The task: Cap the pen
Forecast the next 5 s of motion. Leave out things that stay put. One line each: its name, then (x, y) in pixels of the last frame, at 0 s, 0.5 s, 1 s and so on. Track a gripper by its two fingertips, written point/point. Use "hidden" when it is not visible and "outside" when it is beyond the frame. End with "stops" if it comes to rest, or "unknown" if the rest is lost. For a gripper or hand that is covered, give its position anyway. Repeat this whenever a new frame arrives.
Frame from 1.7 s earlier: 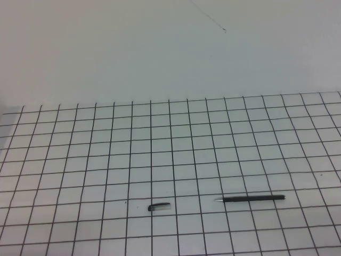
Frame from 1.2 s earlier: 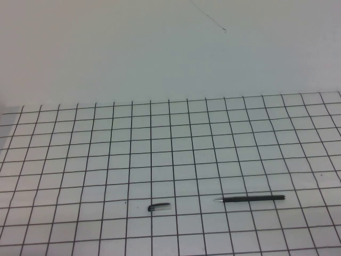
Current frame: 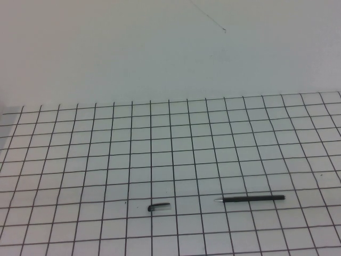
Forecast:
clear pen cap with black clip: (159, 207) (159, 207) (159, 207) (159, 207) (159, 207) (159, 207) (159, 204) (157, 190) (154, 169) (145, 164) (136, 158)
left gripper: outside outside (43, 251)/(68, 205) (85, 229)/(104, 202) (137, 214)/(150, 200) (152, 225)/(165, 204) (149, 227)/(162, 204) (145, 215)/(159, 190) (138, 199)/(155, 171) (127, 196)/(146, 165) (117, 193)/(136, 160)
right gripper: outside outside outside outside outside outside outside outside (326, 218)/(304, 205) (307, 215)/(289, 202) (288, 212)/(274, 199)

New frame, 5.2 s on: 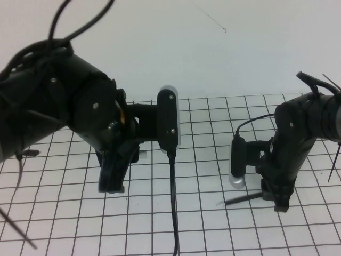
black pen: (251, 197) (240, 192) (228, 188) (205, 214) (171, 254) (156, 252) (151, 252) (150, 254) (155, 255) (154, 255) (151, 255)
clear pen cap with black clip: (133, 155) (120, 163) (107, 170) (100, 188) (101, 210) (99, 214) (98, 217) (106, 227) (106, 230) (105, 231) (106, 241)
left gripper: (113, 192)/(133, 157) (108, 187)/(120, 161) (102, 183)/(107, 164) (100, 193)/(101, 179) (101, 214)/(102, 201) (99, 218)/(100, 205) (97, 221)/(98, 207) (106, 232)/(109, 219) (105, 234)/(107, 220) (104, 235)/(106, 221) (104, 244)/(108, 230)
right gripper: (281, 211)/(267, 198) (264, 209)/(255, 197) (248, 208)/(242, 196) (227, 227)/(224, 220) (201, 255)/(199, 255) (184, 255)/(183, 255) (178, 255)/(177, 255) (178, 255)/(177, 255) (186, 255)/(185, 255) (185, 255)/(184, 255) (181, 255)/(180, 255)

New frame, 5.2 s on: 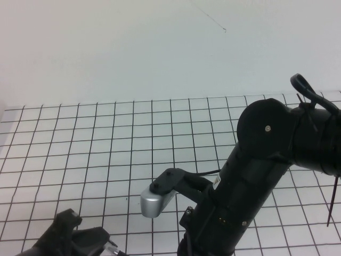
black pen: (150, 255) (143, 255) (144, 255) (155, 239) (198, 171) (225, 177) (228, 183) stops
clear pen cap with black clip: (107, 245) (108, 244) (108, 242) (120, 223) (177, 144) (216, 154) (223, 160) stops
left gripper: (104, 249)/(109, 235) (106, 249)/(110, 235) (106, 247)/(109, 234) (107, 249)/(109, 235) (111, 250)/(110, 232) (107, 236)/(103, 229) (84, 228)/(79, 222) outside outside outside outside
right gripper: (180, 255)/(178, 255) (168, 255)/(168, 255) (167, 255)/(167, 255) (176, 243)/(175, 241) (211, 191)/(206, 178) (227, 191)/(221, 164) (265, 142)/(258, 122) outside outside outside outside

